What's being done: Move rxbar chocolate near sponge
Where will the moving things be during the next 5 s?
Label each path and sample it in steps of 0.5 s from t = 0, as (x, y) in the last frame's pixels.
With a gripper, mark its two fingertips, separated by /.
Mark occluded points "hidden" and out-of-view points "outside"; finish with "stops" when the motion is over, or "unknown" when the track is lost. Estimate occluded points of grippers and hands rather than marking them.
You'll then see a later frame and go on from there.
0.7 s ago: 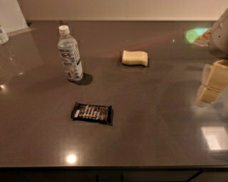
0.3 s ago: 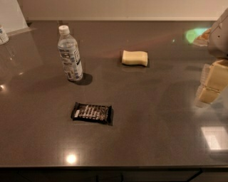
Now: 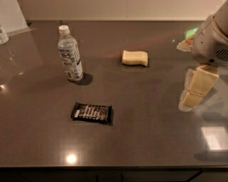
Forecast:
black chocolate RXBAR: (92, 113) (92, 113) (92, 113) (92, 113) (92, 113) (92, 113) (92, 113) (96, 112) (107, 103) (120, 91) (130, 78)
robot gripper: (177, 48)/(182, 109) (151, 59)/(154, 119) (129, 69)/(131, 126) (119, 80)/(118, 132) (112, 87)/(110, 138) (107, 92)/(102, 140) (103, 95)/(95, 128) (104, 101)/(100, 120) (113, 95)/(112, 104) (126, 83)/(126, 86) (136, 70)/(136, 73)

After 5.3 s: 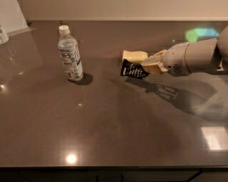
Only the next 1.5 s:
black chocolate RXBAR: (136, 70) (142, 64) (145, 63) (146, 63)
robot gripper: (142, 62)/(142, 65) (148, 56)/(148, 59) (151, 56)/(150, 58) (152, 56)/(151, 59)

